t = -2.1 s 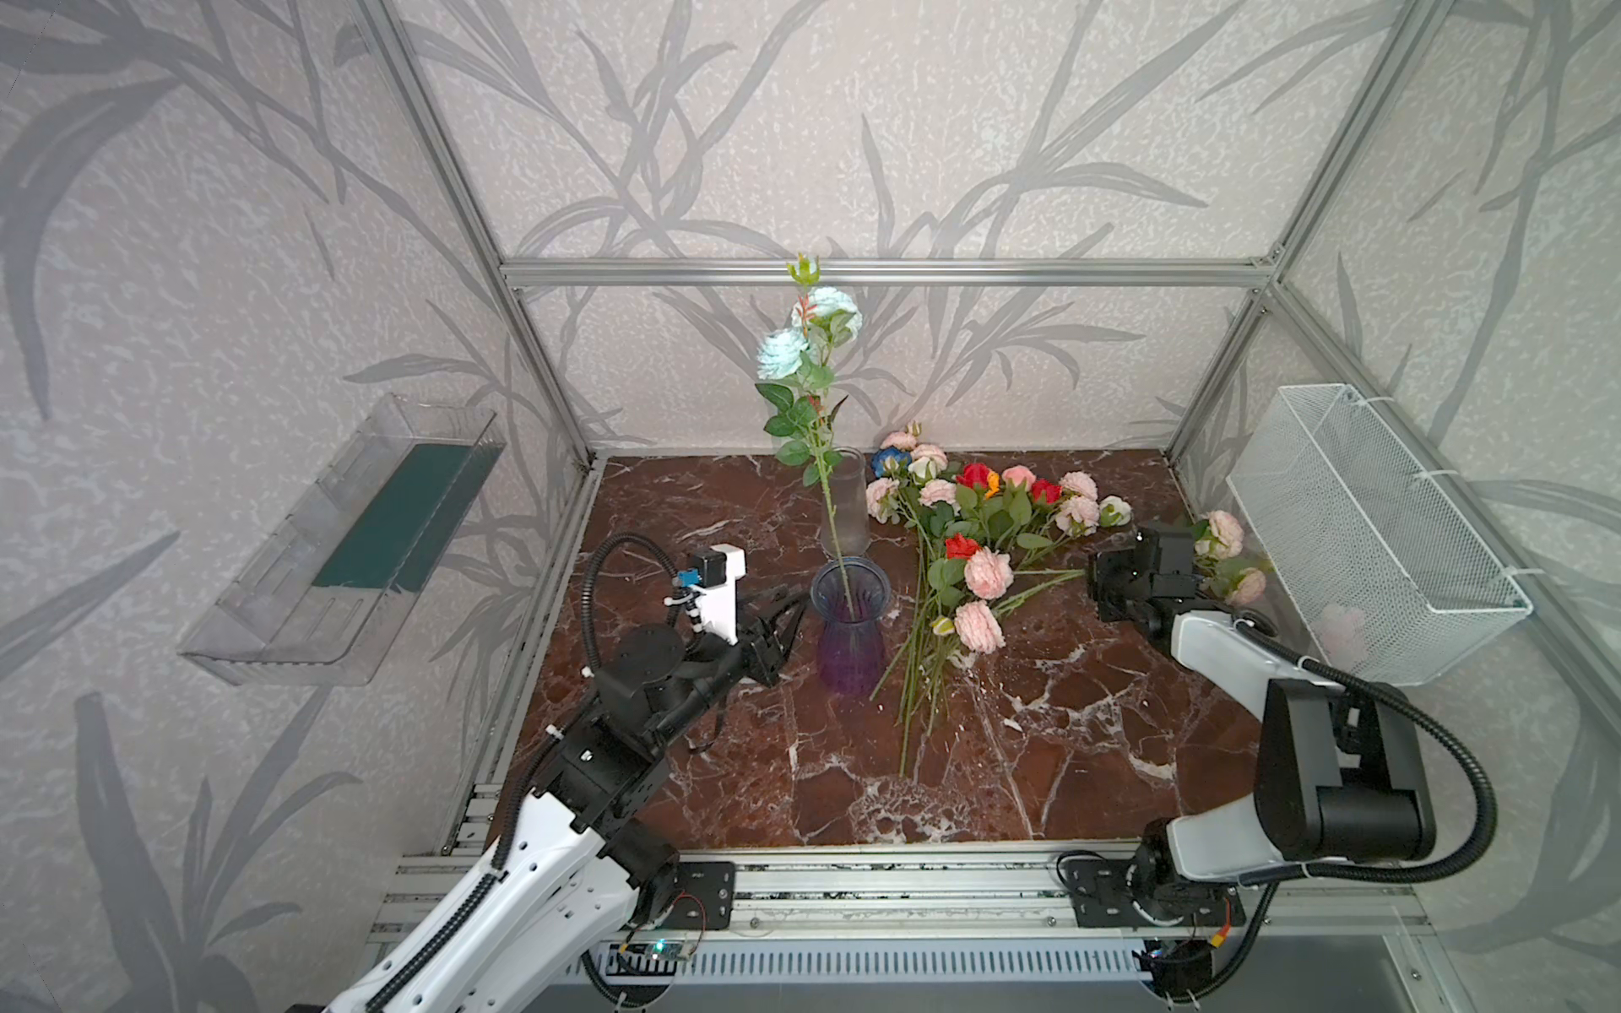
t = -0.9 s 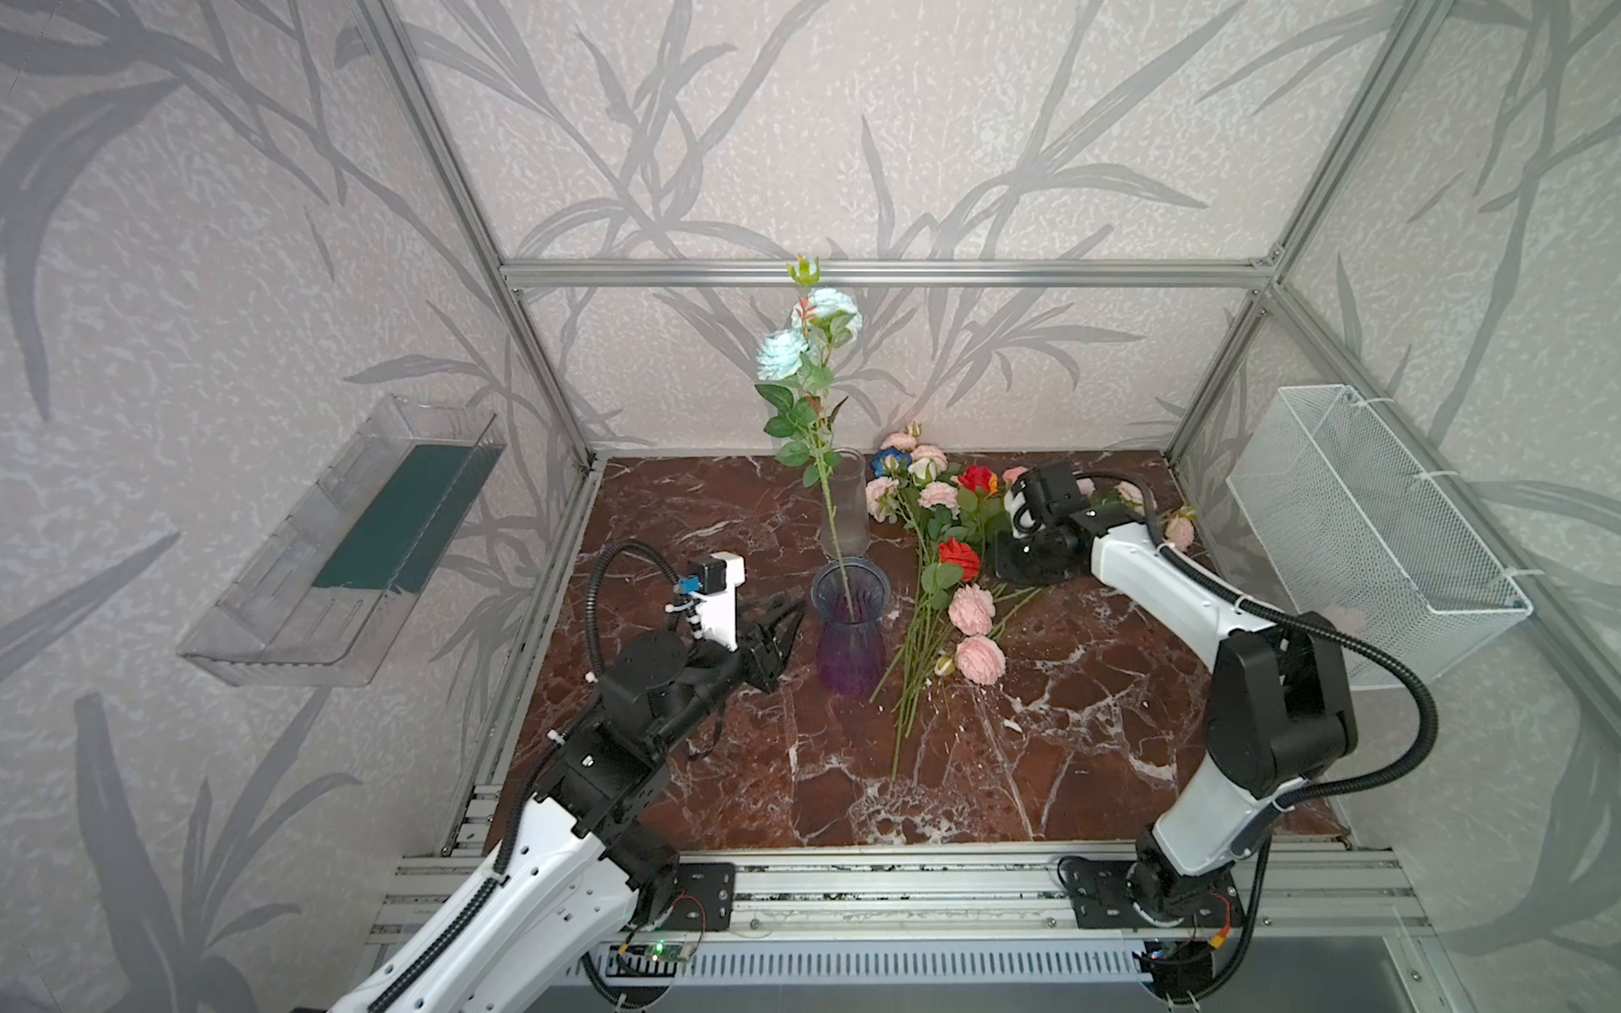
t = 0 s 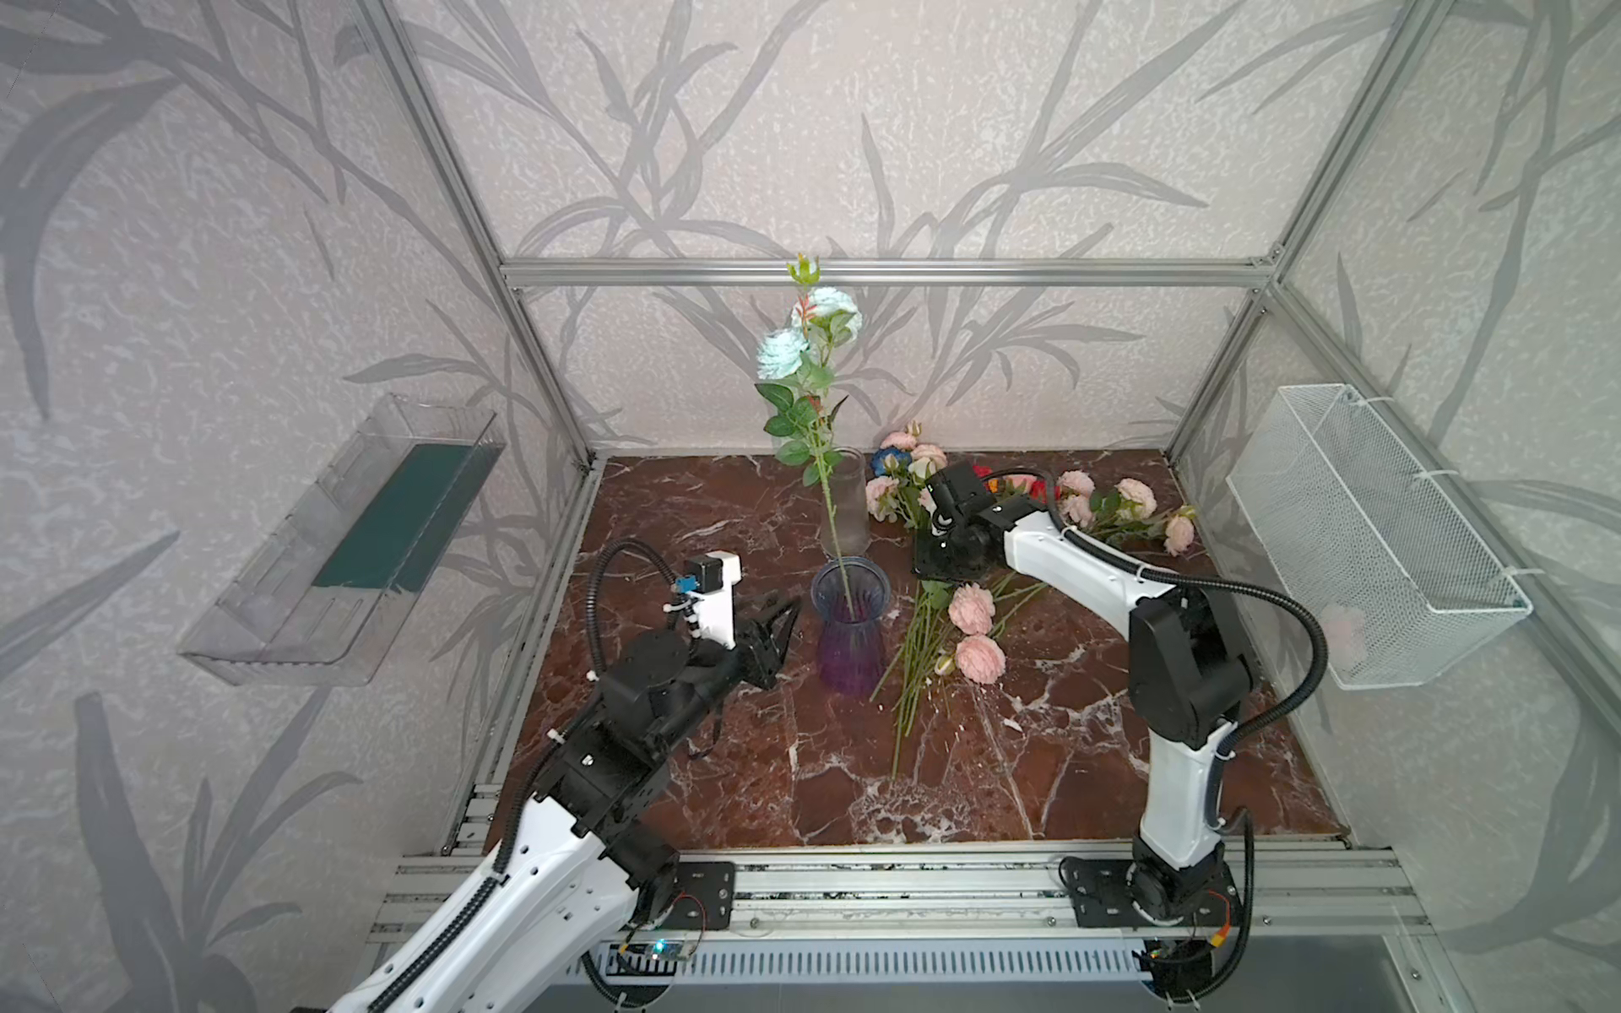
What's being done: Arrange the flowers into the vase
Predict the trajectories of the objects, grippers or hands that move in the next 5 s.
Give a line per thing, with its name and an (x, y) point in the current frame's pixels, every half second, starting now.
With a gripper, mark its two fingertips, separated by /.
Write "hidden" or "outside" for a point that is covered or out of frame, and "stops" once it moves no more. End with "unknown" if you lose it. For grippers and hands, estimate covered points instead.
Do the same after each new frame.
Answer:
leafy pink peony spray: (914, 537) (915, 538) (916, 539) (917, 539) (917, 538) (917, 537) (919, 524) (963, 400) (981, 364) stops
robot's left gripper: (781, 594)/(801, 600) (777, 597)/(798, 603) (776, 597)/(797, 604) (776, 597)/(798, 604) (777, 597)/(800, 604) (778, 597)/(800, 604) (778, 597)/(800, 604) (780, 580)/(803, 588) (875, 517)/(912, 546) (961, 547)/(973, 557) (968, 528)/(968, 528)
robot's right gripper: (914, 566)/(926, 568) (893, 513)/(907, 511) (908, 530)/(919, 527) (921, 542)/(935, 536) (926, 535)/(934, 532) (920, 535)/(927, 532) (924, 521)/(924, 521) (971, 405)/(972, 405) (985, 372)/(985, 372) (980, 403)/(980, 403) (983, 416)/(1014, 405)

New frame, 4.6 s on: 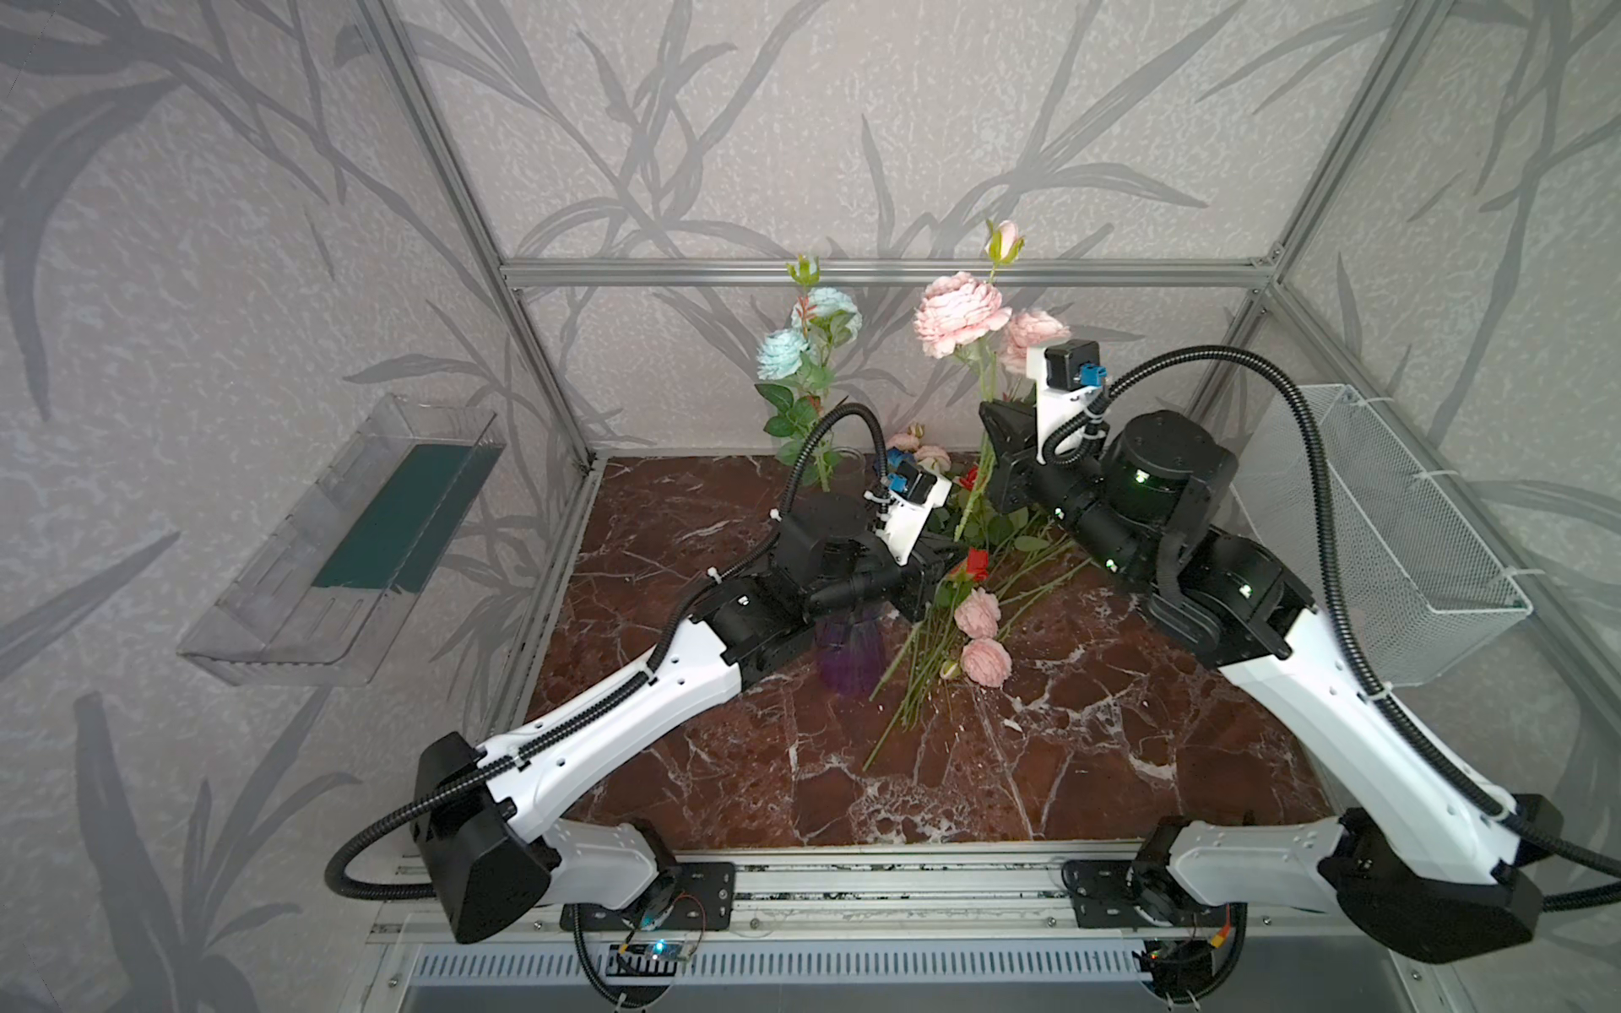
leafy pink peony spray: (983, 370) (974, 353) (851, 323) (833, 383) (828, 421) (819, 448) (813, 463) stops
short pink peony spray: (985, 631) (985, 631) (985, 631) (985, 631) (984, 628) (983, 625) (993, 600) (978, 575) (1023, 603) (1053, 613) (1069, 610)
robot's left gripper: (966, 547)/(966, 547) (965, 523)/(966, 523) (884, 463)/(884, 464) (868, 498)/(869, 498) (814, 542)/(855, 561) (758, 573)/(801, 591) (755, 575)/(799, 593) (796, 578)/(835, 603) stops
robot's right gripper: (982, 406)/(983, 406) (984, 419)/(1018, 407) (1101, 437)/(1150, 431) (1110, 478)/(1145, 495) (1051, 575)/(1066, 602) (1041, 573)/(1043, 582) (1067, 548)/(1067, 550) (1051, 497)/(1051, 499) (1000, 493)/(1003, 493) (1004, 573)/(1021, 545) (1046, 604)/(1080, 630)

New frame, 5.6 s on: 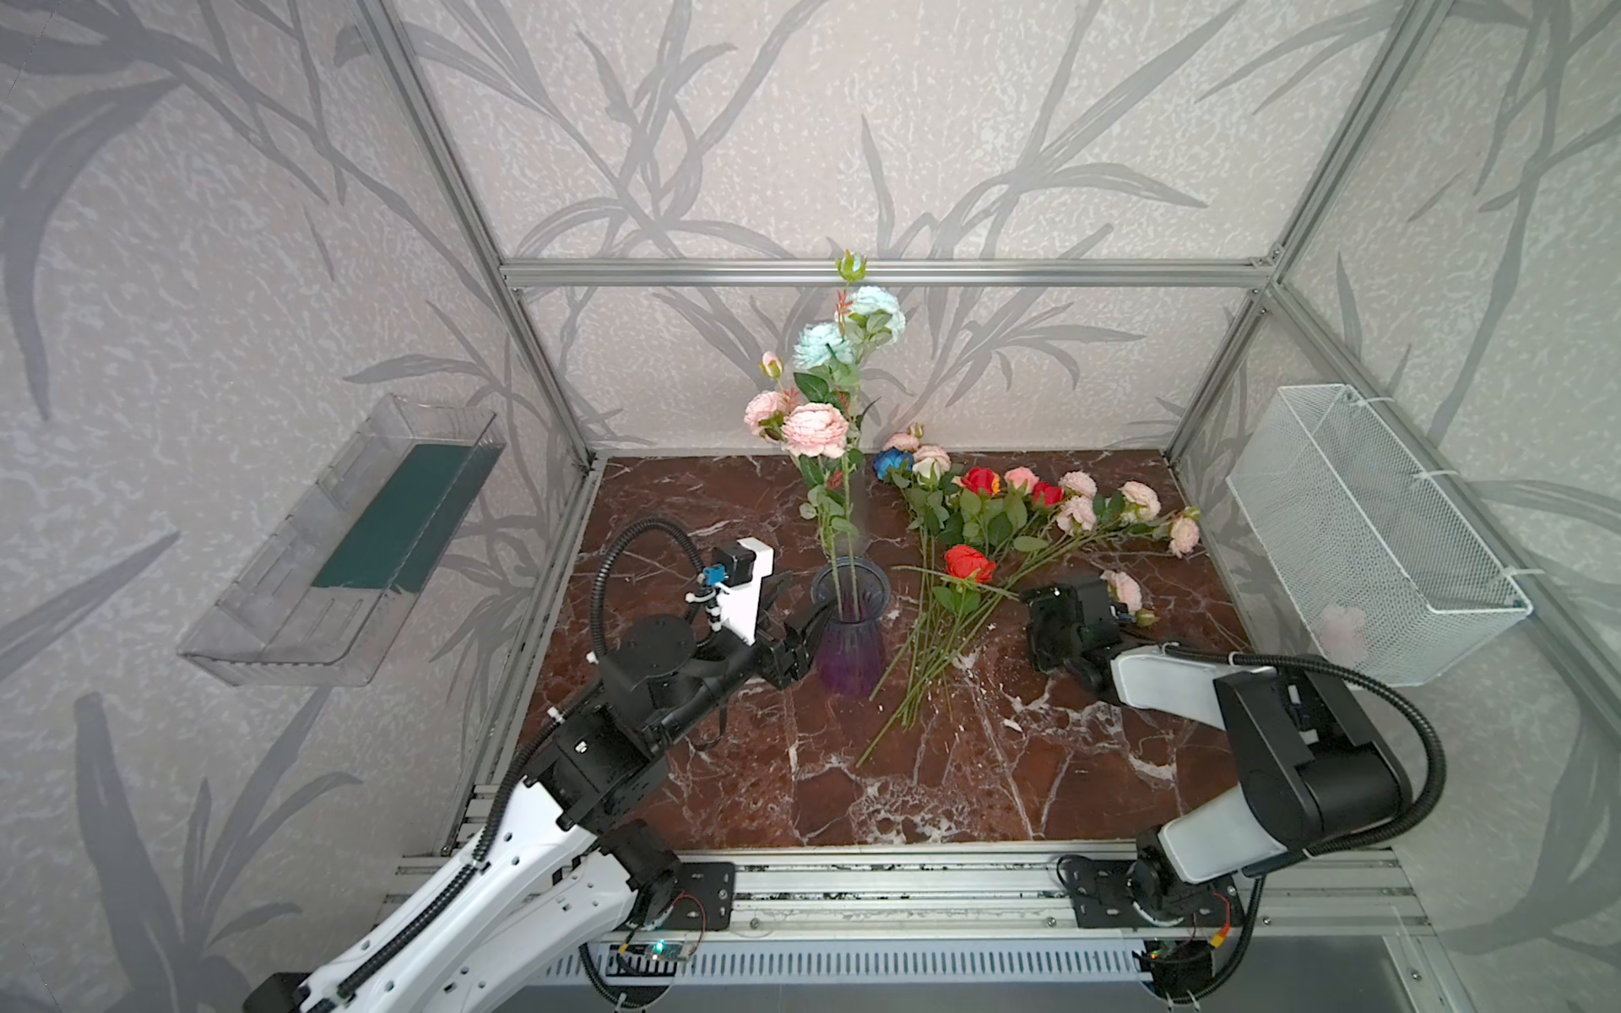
long-stemmed peach-pink flower spray: (1104, 539) (1104, 539) (1104, 539) (1104, 539) (1104, 539) (1104, 539) (1104, 539) (1104, 539) (1104, 539) (1111, 508) (1117, 476)
short pink peony spray: (1084, 603) (1079, 595) (1114, 506) (1072, 317) (937, 377) (895, 465) (904, 514) stops
robot's left gripper: (796, 574)/(836, 599) (792, 573)/(833, 597) (782, 572)/(824, 596) (689, 587)/(740, 585) stops
robot's right gripper: (1026, 591)/(1032, 635) (1022, 593)/(1022, 596) (1044, 522)/(1045, 524) (992, 383)/(994, 383) (883, 461)/(884, 461) (873, 518)/(912, 507) (1025, 478)/(1066, 480) (1066, 553)/(1085, 568) (1048, 546)/(1063, 562) (1059, 553)/(1060, 554) (1069, 501)/(1071, 502)

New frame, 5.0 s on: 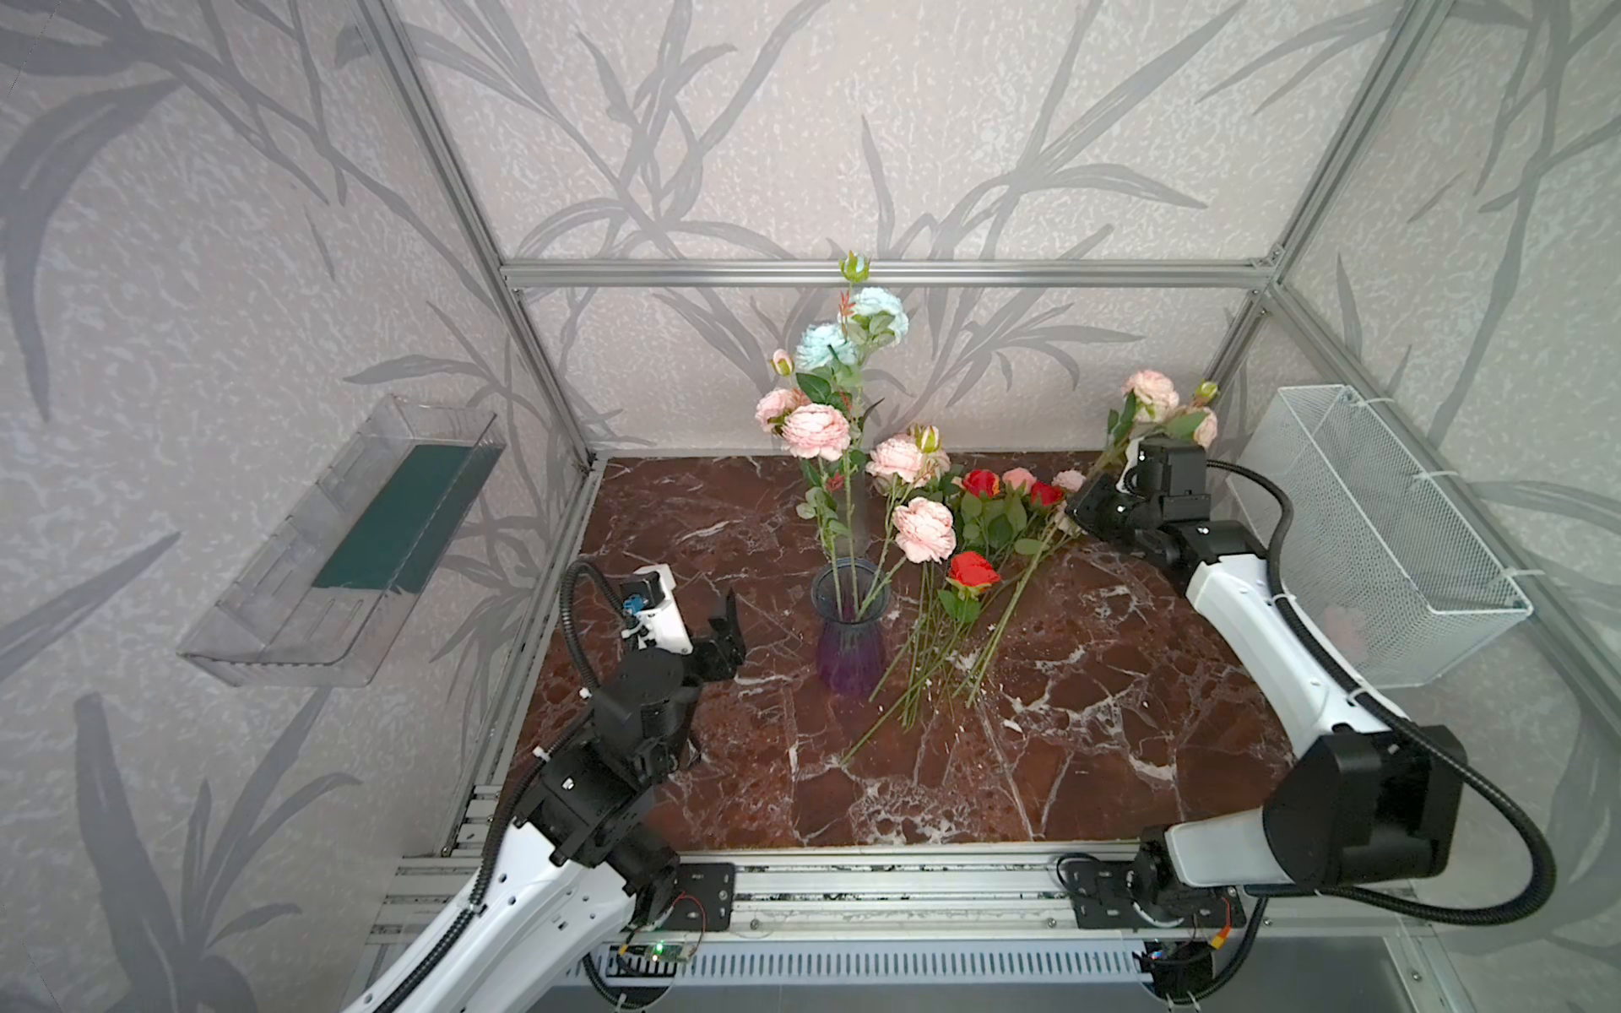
long-stemmed peach-pink flower spray: (1117, 474) (1104, 271) (970, 208) (926, 323) (916, 413) stops
orange-red rose: (950, 608) (950, 608) (950, 608) (950, 608) (950, 608) (950, 608) (948, 608) (947, 608) (947, 608) (958, 588) (984, 539)
robot's right gripper: (1067, 497)/(1069, 498) (1010, 402)/(1011, 401) (899, 340)/(900, 340) (855, 486)/(859, 485) (912, 492)/(935, 484) (1042, 552)/(1054, 559) (974, 586)/(985, 591) (951, 619)/(961, 623) (952, 618)/(964, 625) (954, 626)/(954, 626) (992, 561)/(993, 562)

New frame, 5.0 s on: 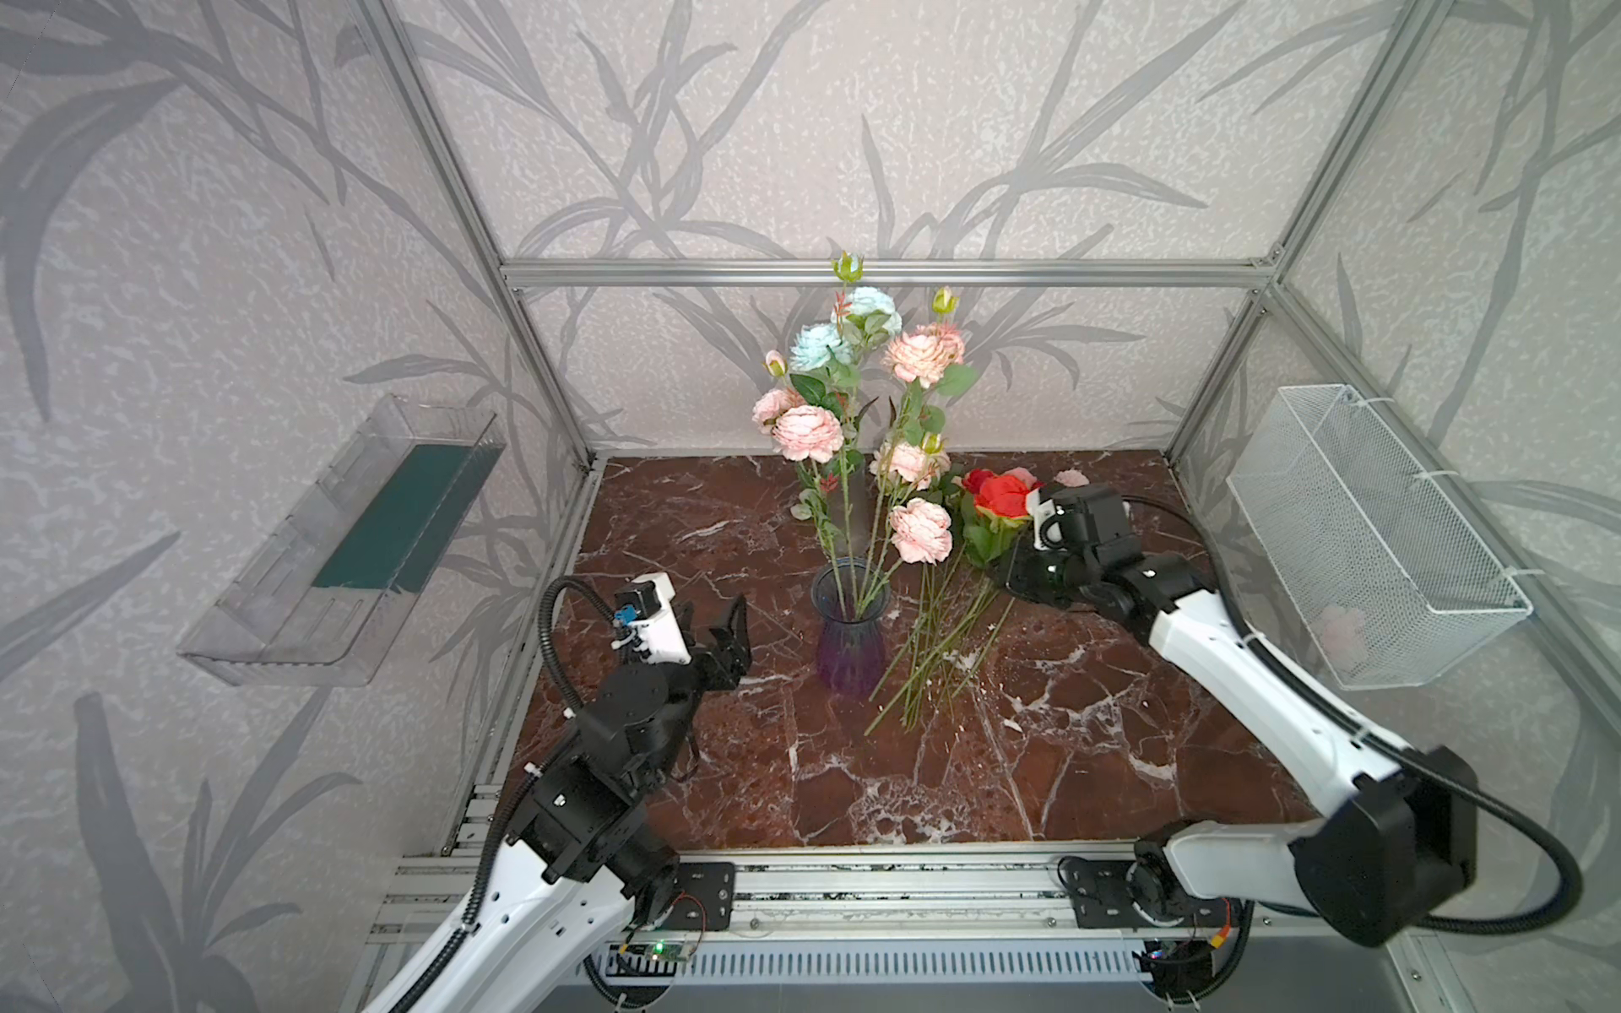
orange-red rose: (980, 547) (1041, 418) (884, 337) (848, 469) (837, 522) stops
white rose: (932, 524) (932, 524) (932, 524) (932, 524) (932, 524) (932, 524) (932, 524) (932, 524) (965, 477) (975, 404) (924, 318)
robot's left gripper: (697, 601)/(744, 597) (657, 601)/(706, 592) (642, 613)/(691, 601) (654, 609)/(704, 597) (661, 606)/(710, 595) (725, 636)/(762, 622) (730, 654)/(758, 633) (727, 655)/(755, 634) (725, 651)/(756, 632) (708, 618)/(743, 602) (672, 605)/(710, 589)
robot's right gripper: (987, 569)/(987, 569) (1031, 445)/(1032, 445) (899, 370)/(900, 370) (847, 465)/(859, 456) (910, 491)/(939, 473) (1000, 546)/(1015, 550) (927, 555)/(944, 560) (927, 565)/(928, 565) (944, 513)/(945, 513) (1033, 457)/(1033, 457) (928, 384)/(930, 384)

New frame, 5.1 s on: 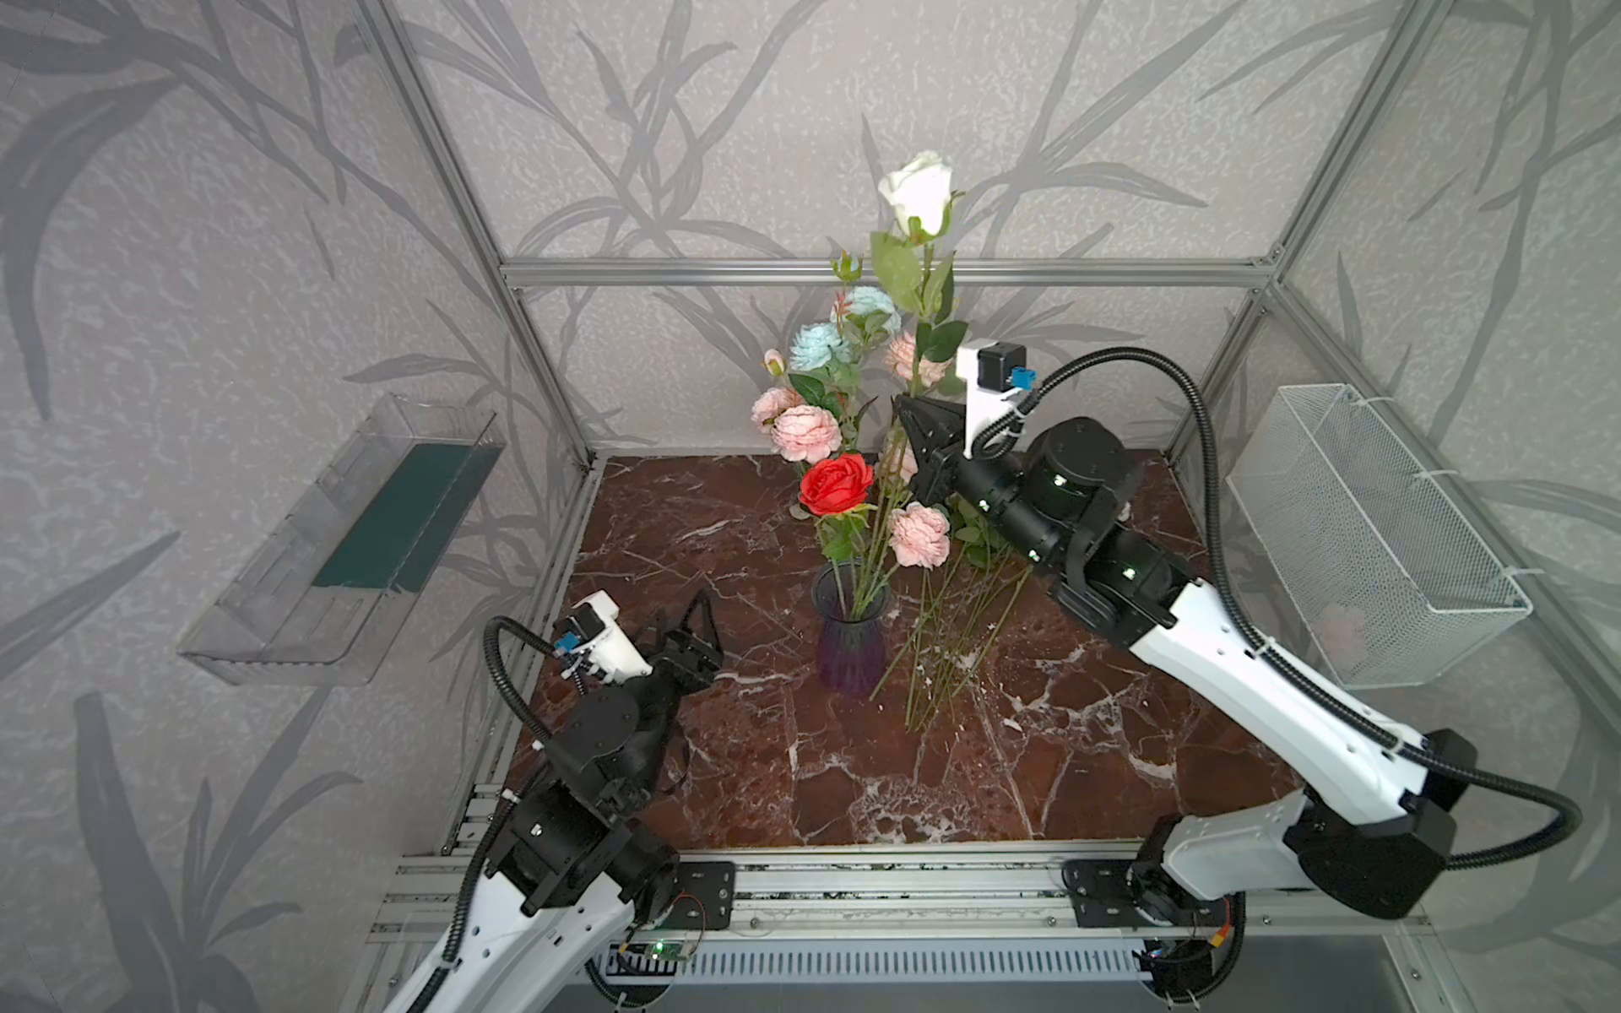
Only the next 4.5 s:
white rose: (914, 301) (890, 412) (892, 463) stops
deep red rose: (973, 529) (973, 529) (973, 529) (973, 529) (973, 529) (975, 528) (981, 517) (998, 462) (997, 379) (978, 314)
robot's left gripper: (667, 608)/(705, 592) (668, 616)/(707, 600) (706, 609)/(743, 592) (736, 644)/(767, 624) (741, 644)/(771, 623) (738, 639)/(768, 619) (732, 639)/(763, 619) (722, 618)/(756, 600) (701, 614)/(738, 597) (688, 621)/(725, 603)
robot's right gripper: (901, 398)/(902, 398) (868, 478)/(901, 465) (1053, 461)/(1076, 463) (960, 563)/(978, 567) (972, 537)/(991, 542) (983, 558)/(987, 559) (992, 551)/(992, 551) (1013, 494)/(1013, 494) (1010, 426)/(1010, 425) (927, 348)/(928, 348)

